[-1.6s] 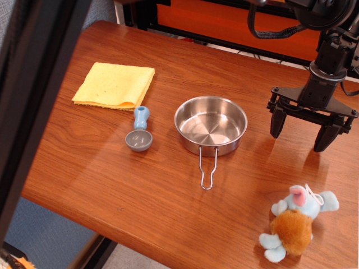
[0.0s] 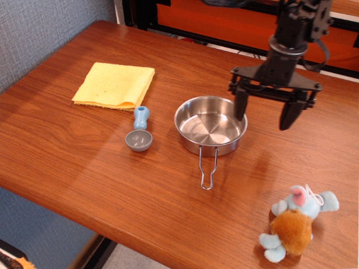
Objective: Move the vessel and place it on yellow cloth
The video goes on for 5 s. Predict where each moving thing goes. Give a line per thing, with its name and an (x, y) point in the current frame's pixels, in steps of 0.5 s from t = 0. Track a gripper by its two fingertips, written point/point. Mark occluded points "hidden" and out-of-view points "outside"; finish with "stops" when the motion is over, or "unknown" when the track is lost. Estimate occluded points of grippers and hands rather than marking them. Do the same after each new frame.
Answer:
small steel pan with wire handle: (210, 128) (210, 128) (210, 128) (213, 126) (215, 117) (193, 101) (159, 85) (129, 72) (111, 75) (104, 77) (104, 78)
black robot gripper: (239, 119)/(283, 129) (233, 128)/(276, 136) (225, 141)/(268, 148) (236, 137)/(257, 141) (241, 128)/(250, 132) (218, 114)/(227, 118) (184, 98)/(193, 102) (153, 84)/(162, 87) (134, 85)/(142, 88) (127, 88)/(135, 91) (126, 91)/(136, 95)

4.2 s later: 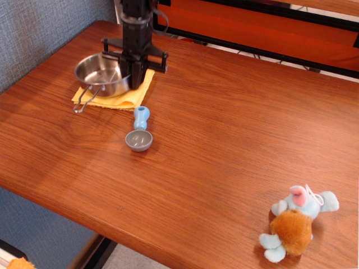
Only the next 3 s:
black robot gripper: (127, 86)/(135, 89) (126, 89)/(136, 93) (120, 92)/(137, 97) (117, 69)/(151, 77) (108, 76)/(149, 84) (74, 102)/(119, 105) (39, 130)/(88, 128)

